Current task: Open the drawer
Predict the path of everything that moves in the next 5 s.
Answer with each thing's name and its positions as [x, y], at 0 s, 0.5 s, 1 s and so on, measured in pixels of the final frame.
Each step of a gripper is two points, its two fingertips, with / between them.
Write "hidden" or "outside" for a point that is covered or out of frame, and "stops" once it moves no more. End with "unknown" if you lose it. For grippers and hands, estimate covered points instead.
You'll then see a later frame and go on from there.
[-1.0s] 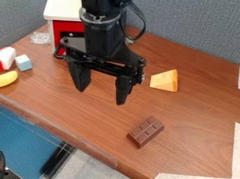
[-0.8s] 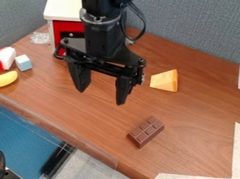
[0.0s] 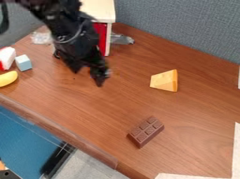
red drawer with black handle: [79, 39] [79, 39] [79, 39] [79, 39] [79, 39] [79, 39] [79, 39] [80, 40] [80, 41] [80, 44] [81, 46]
black robot gripper: [75, 72]/[99, 86] [83, 57]/[96, 69] [89, 49]/[99, 60] [87, 45]/[95, 56] [83, 45]/[90, 56] [80, 45]/[86, 57] [79, 46]/[85, 58] [76, 52]/[81, 66] [76, 57]/[79, 71] [77, 63]/[79, 69] [78, 69]/[79, 74]

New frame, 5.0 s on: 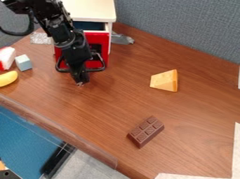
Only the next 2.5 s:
red drawer with black handle: [81, 46] [81, 51] [81, 56] [81, 58] stops
black robot gripper: [78, 69]/[79, 74] [78, 79]/[79, 84] [78, 88]/[79, 93] [79, 91]/[80, 96] [78, 92]/[79, 97] [78, 94]/[79, 102]

